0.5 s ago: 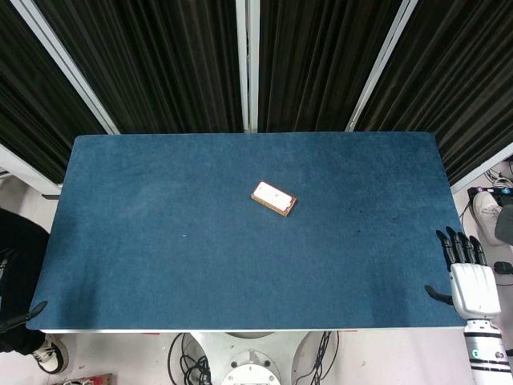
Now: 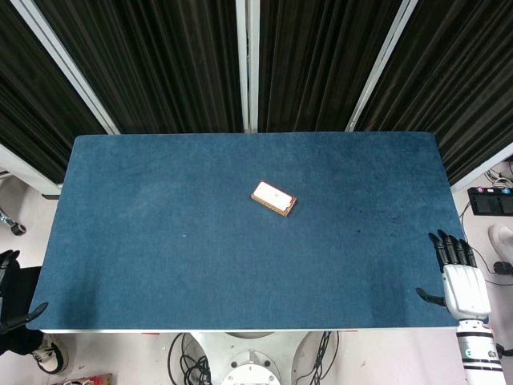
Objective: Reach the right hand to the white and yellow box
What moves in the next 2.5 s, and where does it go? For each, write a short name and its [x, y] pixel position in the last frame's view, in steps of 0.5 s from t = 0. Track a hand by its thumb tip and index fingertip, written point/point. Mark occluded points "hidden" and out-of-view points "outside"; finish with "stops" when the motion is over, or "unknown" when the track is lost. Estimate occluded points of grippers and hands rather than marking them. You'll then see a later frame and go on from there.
left robot hand: [47, 303]/[19, 251] [48, 306]/[19, 253] [47, 311]/[18, 260] [42, 315]/[11, 264] stops
right robot hand: [417, 289]/[429, 233] [352, 256]/[353, 201] [287, 231]/[287, 181] [271, 216]/[275, 173] [270, 211]/[273, 176] [270, 206]/[271, 174]

